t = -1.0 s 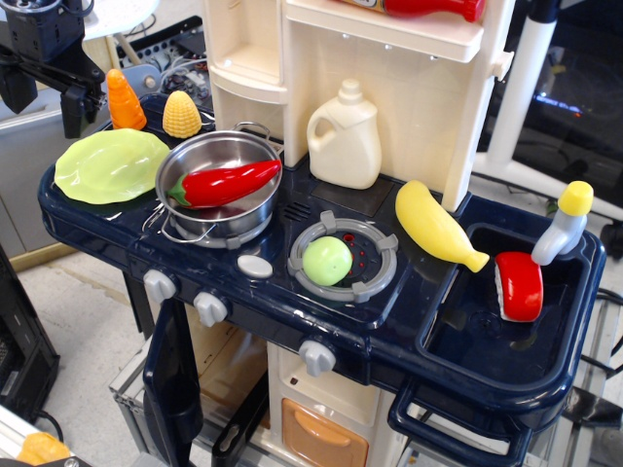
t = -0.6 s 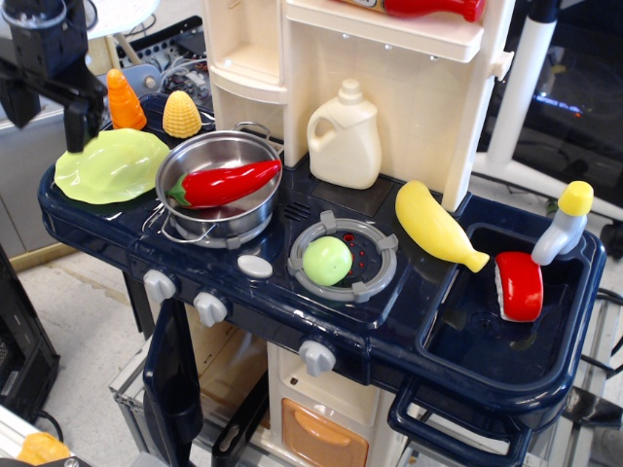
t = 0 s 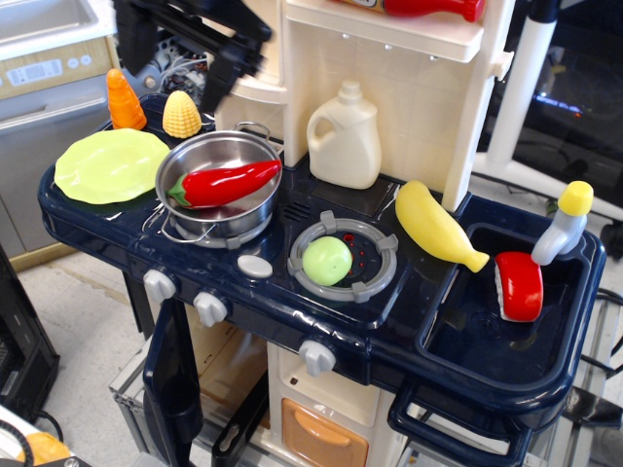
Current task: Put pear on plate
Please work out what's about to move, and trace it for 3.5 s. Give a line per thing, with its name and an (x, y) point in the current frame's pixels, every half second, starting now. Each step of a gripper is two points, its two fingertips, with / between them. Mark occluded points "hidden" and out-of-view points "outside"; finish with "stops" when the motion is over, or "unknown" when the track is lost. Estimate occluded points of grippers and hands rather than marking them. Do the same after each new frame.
light green toy pear: (327, 261) (327, 261) (327, 261) (328, 261) (333, 263) (318, 242) (263, 136) (158, 91)
black robot gripper: (132, 75)/(207, 112) (237, 133)/(320, 163) (308, 218)/(388, 236) (314, 258)/(388, 264) (307, 278)/(372, 280) (286, 261)/(349, 265) (227, 148)/(290, 165) (123, 102)/(182, 121)

